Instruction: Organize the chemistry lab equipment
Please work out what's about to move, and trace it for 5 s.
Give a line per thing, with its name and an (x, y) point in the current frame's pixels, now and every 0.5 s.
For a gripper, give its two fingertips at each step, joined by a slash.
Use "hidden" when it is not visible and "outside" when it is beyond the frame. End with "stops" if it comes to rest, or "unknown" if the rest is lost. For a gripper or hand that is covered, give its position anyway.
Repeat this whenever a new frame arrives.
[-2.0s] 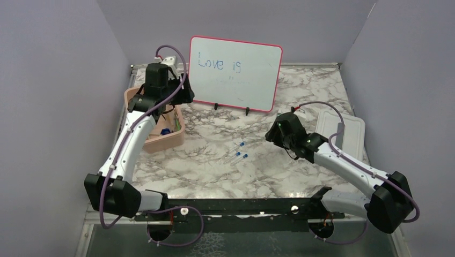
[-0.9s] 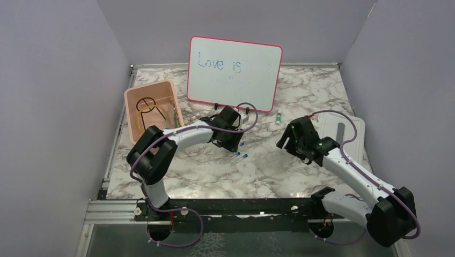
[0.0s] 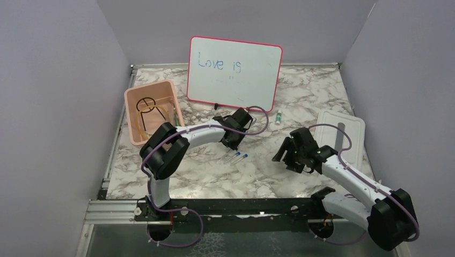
blue-capped test tube: (235, 146) hidden hidden (247, 130) hidden (262, 122) hidden hidden hidden (253, 127) (252, 127)
robot's left gripper: (233, 146)/(234, 147) (237, 138)/(238, 138) (242, 134)/(243, 134) (249, 134)/(250, 135) (248, 133)/(251, 136) (225, 123)/(236, 129) (217, 121)/(230, 128) stops
robot's right gripper: (274, 159)/(287, 167) (264, 148)/(274, 155) (262, 134)/(273, 137) (250, 127)/(256, 129) (250, 127)/(252, 127) (265, 117)/(267, 118) (267, 121)/(269, 121) (264, 123)/(266, 123) (265, 127)/(267, 127) (255, 122)/(257, 122) (251, 125)/(259, 123)

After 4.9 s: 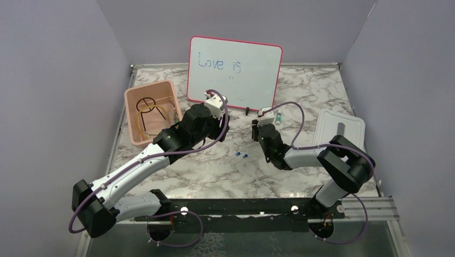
blue-capped test tube: (232, 158) (232, 158) (232, 158) (232, 158) (231, 156) (229, 153) (233, 136) (236, 132) (236, 131) (240, 129) hidden
robot's left gripper: (216, 121)/(228, 127) (216, 121)/(229, 128) (229, 148)/(236, 152) (227, 159)/(232, 162) (227, 159)/(230, 161) (227, 157)/(228, 158) (232, 140)/(233, 140) (232, 141)/(232, 142) (232, 142)/(232, 142) (227, 136)/(234, 142) (224, 132)/(233, 137)
robot's right gripper: (252, 124)/(258, 123) (249, 116)/(262, 115) (259, 140)/(267, 142) (261, 146)/(268, 148) (262, 147)/(269, 148) (259, 150)/(266, 153) (239, 137)/(246, 141) (235, 129)/(240, 132) (235, 129)/(238, 131) (242, 124)/(244, 125) (257, 113)/(260, 113)

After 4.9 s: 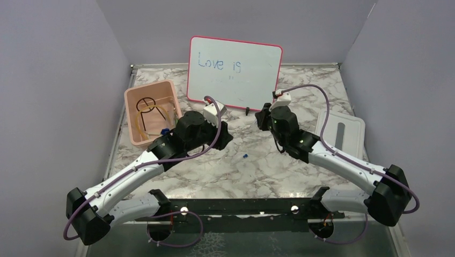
robot's left gripper: (224, 131)/(233, 137) (223, 130)/(232, 136) (223, 131)/(232, 137) (223, 132)/(232, 137) (223, 132)/(232, 137) (223, 132)/(232, 138) (223, 132)/(232, 138) (221, 132)/(234, 140) (233, 153)/(240, 157) (234, 161)/(241, 166) (235, 140)/(244, 145)
robot's right gripper: (257, 113)/(260, 113) (252, 120)/(254, 119) (254, 121)/(257, 121) (257, 119)/(259, 119) (257, 122)/(260, 122) (258, 124)/(261, 124) (255, 127)/(264, 127) (258, 121)/(271, 123) (261, 138)/(270, 140) (265, 146)/(274, 149) (266, 147)/(275, 150)

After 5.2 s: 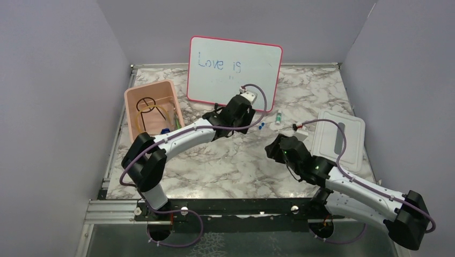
blue-capped test tube: hidden hidden hidden hidden hidden (236, 124) (237, 124) (238, 125) (243, 119) stops
robot's left gripper: (237, 120)/(246, 125) (236, 114)/(245, 120) (242, 112)/(249, 121) (242, 115)/(248, 122) (241, 118)/(244, 122) (230, 115)/(239, 122) (232, 120)/(236, 124) (235, 128)/(235, 129) (246, 118)/(247, 119) (245, 120)/(246, 121) (244, 121)/(244, 122)
robot's right gripper: (266, 147)/(275, 150) (267, 149)/(276, 151) (268, 149)/(277, 151) (268, 149)/(277, 152) (268, 149)/(277, 152) (268, 148)/(277, 151) (268, 148)/(277, 151) (265, 149)/(273, 152) (257, 135)/(266, 138) (253, 110)/(260, 113) (250, 112)/(255, 114)

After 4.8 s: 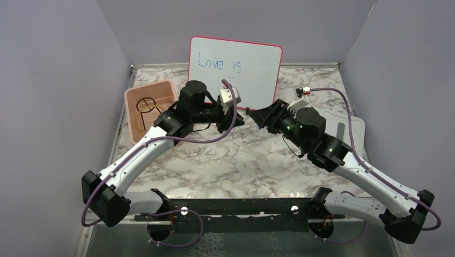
blue-capped test tube: (246, 118) (245, 119) (246, 120) hidden hidden hidden hidden (255, 136) stops
robot's left gripper: (244, 121)/(245, 122) (243, 121)/(244, 123) (222, 109)/(233, 120) (213, 128)/(225, 133) (213, 130)/(225, 135) (213, 130)/(225, 135) (213, 130)/(225, 135) (213, 130)/(225, 135) (214, 130)/(226, 135) stops
robot's right gripper: (250, 112)/(257, 115) (249, 114)/(251, 114) (253, 112)/(255, 112) (260, 122)/(262, 122) (259, 124)/(262, 125) (257, 126)/(262, 127) (255, 126)/(264, 127) (259, 120)/(268, 122) (307, 116)/(317, 123) (312, 133)/(320, 140) (312, 132)/(320, 138)

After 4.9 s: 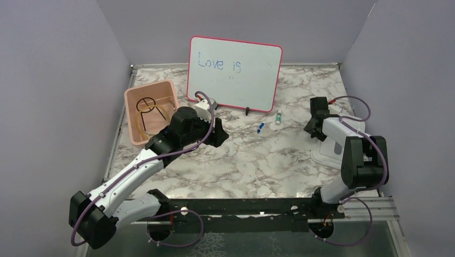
white plastic bin lid: (339, 140) (338, 141) (332, 143) (320, 136) (314, 136) (312, 135) (287, 108) (246, 63) (213, 38) (195, 41) (185, 50)
robot's left gripper: (217, 130)/(229, 135) (219, 132)/(231, 137) (244, 129)/(255, 134) (279, 137)/(290, 139) (291, 140)/(302, 141) (298, 144)/(300, 144) (294, 128)/(295, 129) (240, 75)/(242, 75) (197, 61)/(198, 59) (179, 61)/(179, 59) (170, 70)/(169, 68)
robot's right gripper: (311, 132)/(320, 138) (316, 132)/(322, 136) (312, 129)/(313, 130) (306, 121)/(307, 122) (302, 122)/(304, 124) (302, 121)/(303, 122) (305, 103)/(313, 109) (296, 86)/(302, 90) (260, 69)/(262, 72) (229, 61)/(230, 67) (217, 73)/(217, 76)

